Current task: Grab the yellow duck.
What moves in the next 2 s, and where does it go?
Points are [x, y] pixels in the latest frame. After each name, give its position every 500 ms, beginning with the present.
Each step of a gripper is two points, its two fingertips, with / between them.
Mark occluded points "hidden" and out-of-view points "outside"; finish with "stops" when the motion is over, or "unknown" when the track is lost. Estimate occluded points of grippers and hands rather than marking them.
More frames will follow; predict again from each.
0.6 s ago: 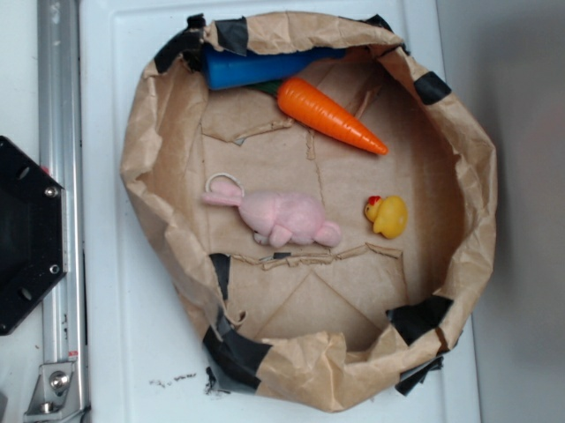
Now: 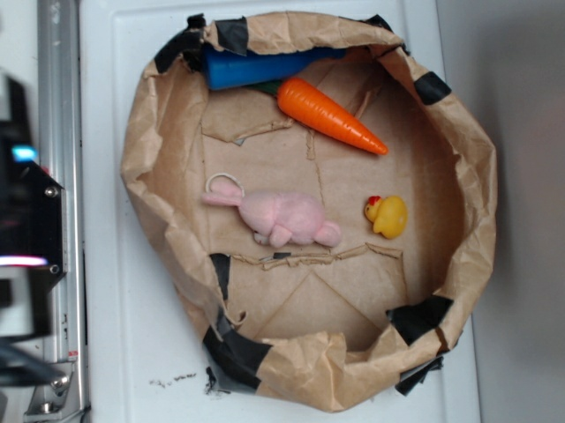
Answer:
black robot gripper: outside outside [329, 160]/[408, 162] [340, 182]/[411, 187] [351, 204]/[415, 211]

